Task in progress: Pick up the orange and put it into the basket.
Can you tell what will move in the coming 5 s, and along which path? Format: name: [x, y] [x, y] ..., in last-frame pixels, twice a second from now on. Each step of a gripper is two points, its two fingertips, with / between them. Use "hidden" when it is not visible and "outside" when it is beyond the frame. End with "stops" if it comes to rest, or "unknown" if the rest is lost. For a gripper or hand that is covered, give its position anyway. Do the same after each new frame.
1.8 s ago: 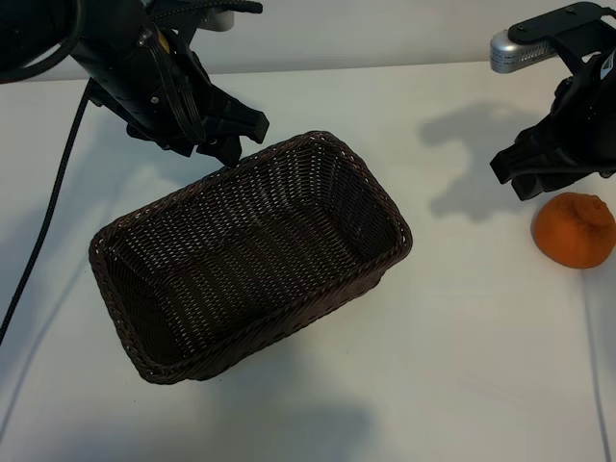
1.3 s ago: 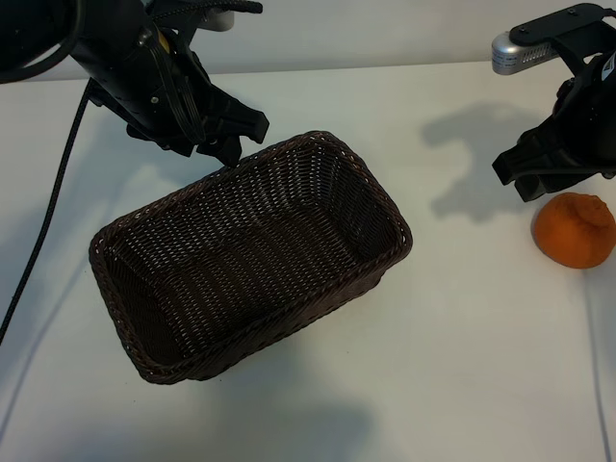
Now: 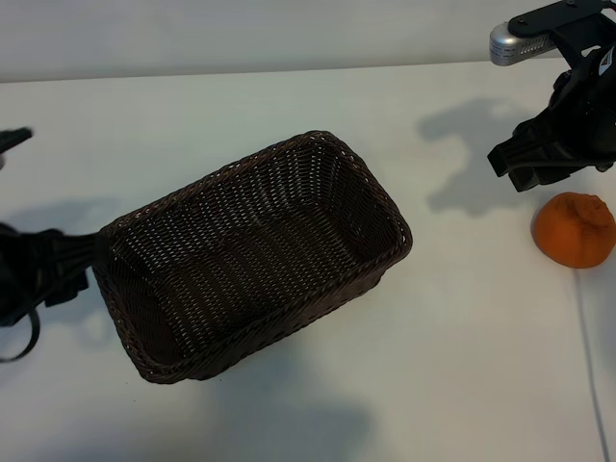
dark brown wicker basket: [250, 258] [250, 258] [250, 258] [260, 254] [269, 250] [279, 246] [279, 233] [278, 220] [277, 207] [305, 180] [335, 181]
robot's left gripper: [30, 291]/[80, 277] [60, 287]/[112, 270] [100, 304]/[151, 288] [121, 315]/[169, 298] [142, 305]/[160, 297] [154, 288]/[168, 282] [143, 265]/[155, 260] [121, 239]/[133, 233] [139, 198]/[152, 194] [177, 182]/[189, 180] [227, 169]/[238, 166]

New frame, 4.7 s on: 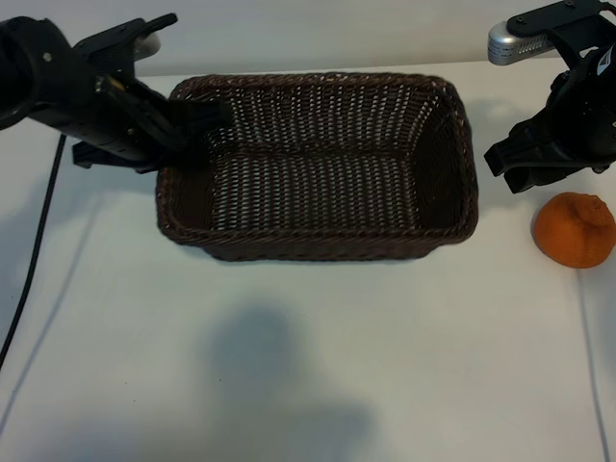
dark brown wicker basket: [318, 167] [348, 192] [353, 190] [357, 190] stops
robot's left gripper: [196, 160]/[207, 156] [236, 178]/[248, 176] [241, 182]/[252, 179] [244, 186]/[254, 183] [237, 191]/[266, 183] [209, 170]/[259, 160] [169, 139]/[221, 136] [93, 95]/[148, 101] outside outside outside

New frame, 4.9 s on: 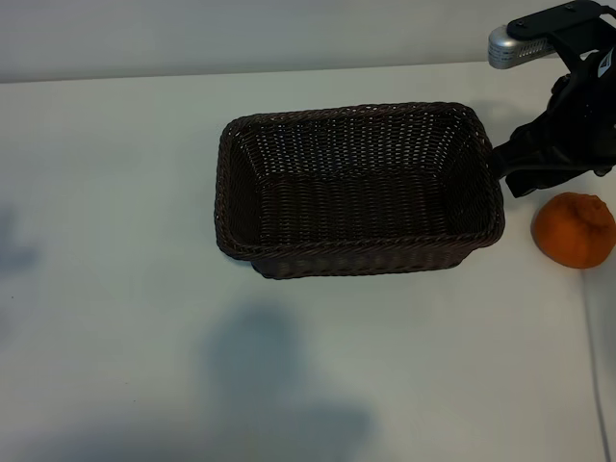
orange: [575, 230] [575, 230] [575, 230] [575, 230] [575, 230] [575, 230] [575, 230] [575, 230] [574, 231] [576, 232] [566, 170]
robot's right gripper: [517, 186]/[559, 172] [518, 187]/[559, 173] [518, 187]/[559, 173] [517, 186]/[559, 171] [516, 180]/[557, 166] [565, 145]/[613, 132] [599, 164]/outside [583, 188]/outside [565, 227]/[605, 225] [582, 228]/[590, 228] [580, 164]/[587, 164]

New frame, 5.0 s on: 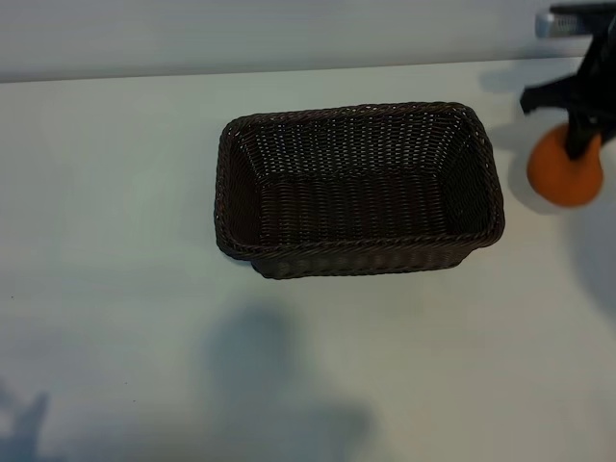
orange: [565, 165] [567, 103] [490, 124] [420, 146] [400, 182] [399, 194] stops
robot's right gripper: [578, 155]/[584, 155] [578, 85]/[585, 85] [498, 105]/[504, 103] [422, 127]/[428, 125] [401, 166]/[406, 164] [398, 182]/[404, 180] [383, 190]/[420, 176] [402, 108]/[443, 89] [563, 54]/[612, 41] outside outside

